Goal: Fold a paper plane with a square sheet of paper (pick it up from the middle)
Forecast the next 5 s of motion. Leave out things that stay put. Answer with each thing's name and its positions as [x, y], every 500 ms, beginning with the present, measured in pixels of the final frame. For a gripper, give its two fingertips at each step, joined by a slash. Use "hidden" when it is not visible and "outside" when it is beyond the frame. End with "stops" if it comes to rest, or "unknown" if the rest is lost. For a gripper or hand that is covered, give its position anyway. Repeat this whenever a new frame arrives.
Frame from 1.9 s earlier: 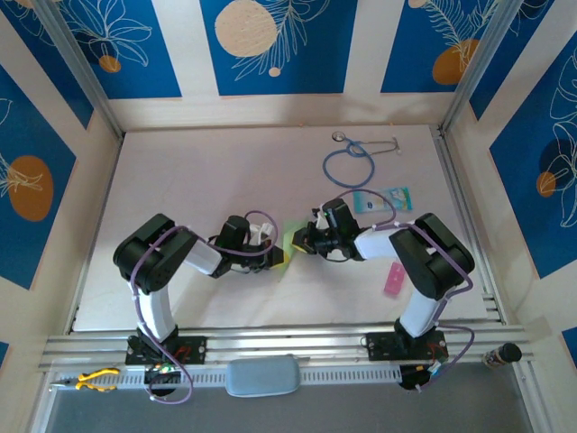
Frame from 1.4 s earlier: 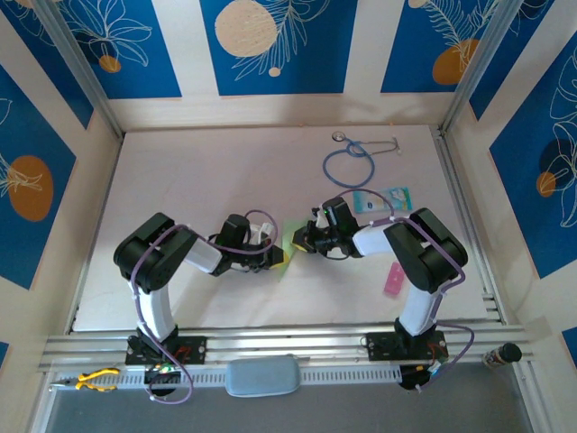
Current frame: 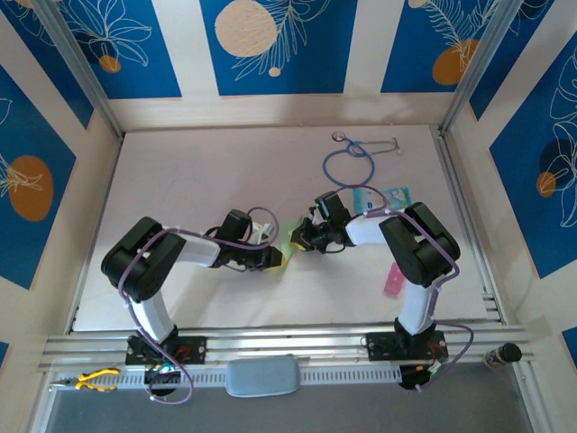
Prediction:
robot's left gripper: [281, 264]/[284, 263] [281, 267]/[283, 267] [280, 270]/[280, 270] [277, 275]/[278, 274] [275, 277]/[276, 277] [276, 266]/[277, 266] [287, 255]/[288, 255] [282, 262]/[282, 262] [281, 263]/[282, 263] stops

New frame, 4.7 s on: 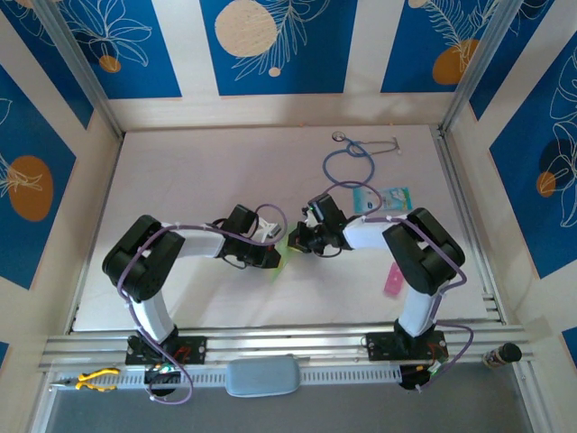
robot's left gripper: [280, 266]/[281, 266] [280, 266]/[281, 266] [280, 266]/[281, 266] [279, 267]/[280, 267] [279, 267]/[280, 267] [279, 268]/[279, 268] [278, 269]/[278, 269] [276, 267]/[276, 267] [291, 260]/[291, 259] [287, 262]/[288, 262] [281, 267]/[283, 267]
robot's right gripper: [289, 244]/[290, 244] [299, 237]/[299, 237] [312, 223]/[312, 223] [297, 223]/[297, 223] [305, 229]/[305, 229] [304, 217]/[304, 217] [291, 245]/[291, 245] stops

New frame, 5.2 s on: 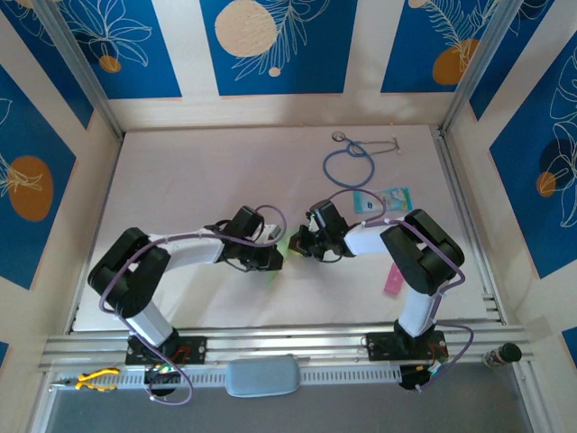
robot's left gripper: [281, 268]/[283, 268] [273, 279]/[275, 279] [267, 284]/[267, 284] [261, 279]/[262, 279] [283, 262]/[283, 262] [273, 273]/[273, 273] [262, 283]/[263, 283] [284, 257]/[285, 257] [280, 266]/[280, 266] [269, 277]/[270, 277] [255, 288]/[256, 288]

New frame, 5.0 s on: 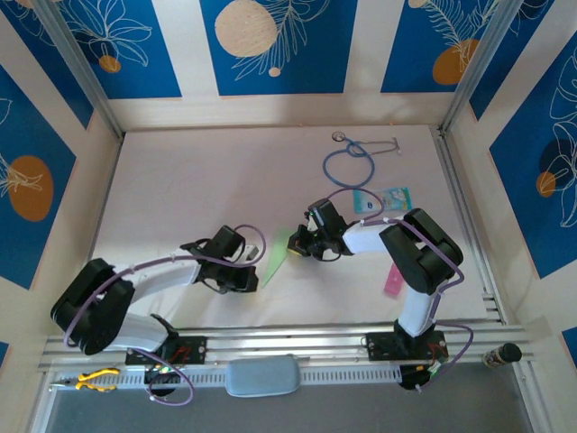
robot's left gripper: [255, 288]/[256, 288] [268, 260]/[276, 260] [267, 264]/[273, 263] [268, 264]/[270, 264] [269, 264]/[270, 264] [269, 264]/[271, 264] [268, 261]/[272, 260] [267, 263]/[272, 262] [271, 262]/[276, 261] stops
robot's right gripper: [290, 247]/[290, 247] [290, 247]/[290, 247] [290, 246]/[290, 246] [294, 237]/[295, 238] [299, 232]/[300, 233] [302, 218]/[305, 220] [298, 245]/[301, 247] [293, 249]/[296, 251] [290, 250]/[293, 252] stops

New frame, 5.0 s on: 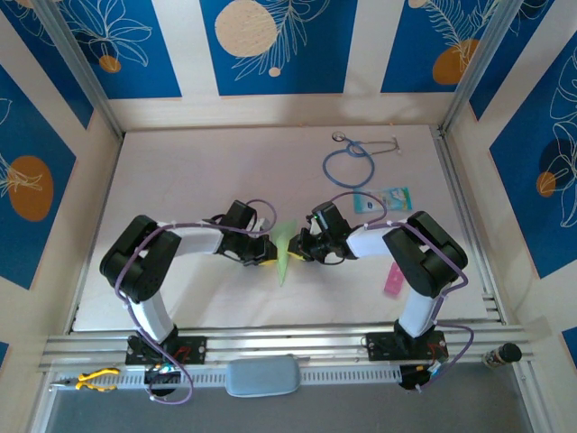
green paper plane: [283, 247] [284, 246] [283, 245] [270, 242] [262, 243] [264, 246] [265, 247] [263, 245] stops
robot's left gripper: [275, 260]/[278, 259] [277, 259]/[281, 257] [280, 254]/[283, 253] [269, 251]/[269, 251] [261, 254]/[262, 254] [261, 255]/[262, 255] [262, 259]/[266, 259] [262, 261]/[266, 261] [260, 258]/[261, 259] [256, 253]/[258, 253] [255, 252]/[260, 252]
robot's right gripper: [288, 251]/[291, 252] [289, 251]/[291, 252] [287, 251]/[289, 252] [287, 248]/[292, 251] [272, 238]/[280, 242] [274, 246]/[276, 247] [276, 251]/[277, 251] [275, 250]/[276, 250] [276, 250]/[281, 253] [292, 247]/[298, 250] [295, 245]/[301, 249]

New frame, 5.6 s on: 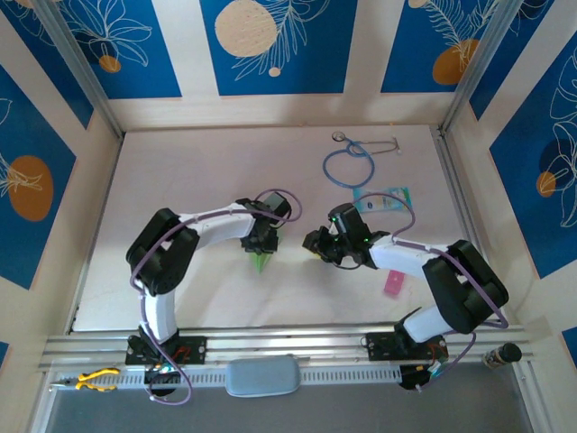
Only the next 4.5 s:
robot's left gripper: [257, 249]/[266, 250] [258, 246]/[268, 247] [259, 245]/[270, 246] [259, 244]/[271, 244] [259, 241]/[271, 241] [259, 229]/[273, 229] [232, 221]/[249, 219] [161, 222]/[195, 217] [151, 221]/[184, 217] [167, 210]/[198, 210]
robot's right gripper: [305, 245]/[311, 249] [310, 243]/[316, 248] [316, 239]/[322, 243] [323, 237]/[329, 241] [327, 237]/[333, 242] [329, 236]/[335, 241] [316, 234]/[323, 239] [348, 200]/[379, 203] [364, 202]/[393, 201] [364, 203]/[392, 201]

